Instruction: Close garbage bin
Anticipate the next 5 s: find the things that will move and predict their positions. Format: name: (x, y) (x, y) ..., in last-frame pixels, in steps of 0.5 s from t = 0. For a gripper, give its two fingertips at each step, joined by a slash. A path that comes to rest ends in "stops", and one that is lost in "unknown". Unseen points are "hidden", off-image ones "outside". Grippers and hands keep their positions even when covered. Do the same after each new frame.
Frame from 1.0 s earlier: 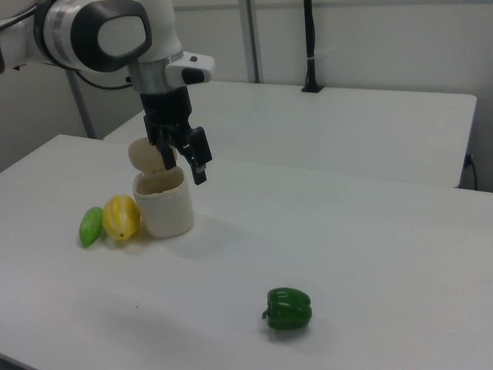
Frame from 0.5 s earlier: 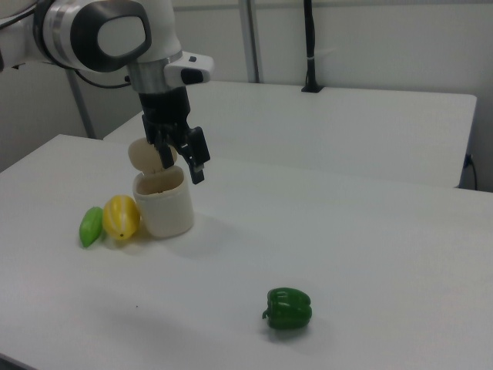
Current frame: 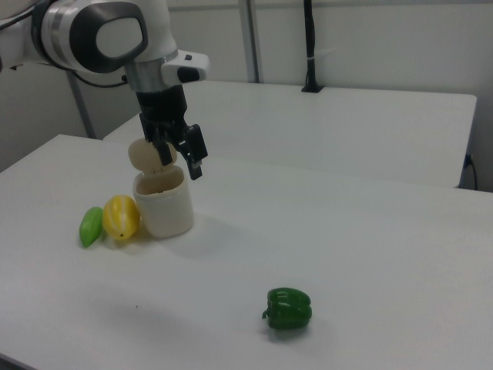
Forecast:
cream garbage bin lid: (153, 154) (153, 154) (153, 154) (153, 154) (153, 154) (153, 154) (153, 155) (155, 166) (157, 173) (158, 177) (159, 180)
gripper: (197, 176)/(169, 163) (182, 161)/(168, 158) (165, 143)/(163, 143) (156, 135)/(153, 134) (154, 114)/(150, 114) (153, 124)/(149, 125) (152, 139)/(151, 139) (155, 155)/(154, 155) (165, 176)/(164, 176) (167, 184)/(165, 185) (167, 186)/(165, 186)

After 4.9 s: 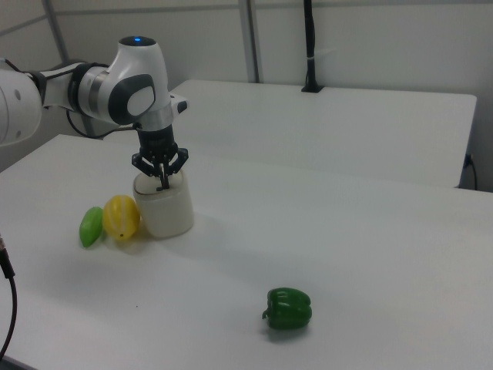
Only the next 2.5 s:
gripper: (167, 186)/(165, 186) (168, 186)/(166, 187) (173, 177)/(168, 177) (176, 166)/(168, 165) (202, 180)/(173, 169) (203, 180)/(171, 166)

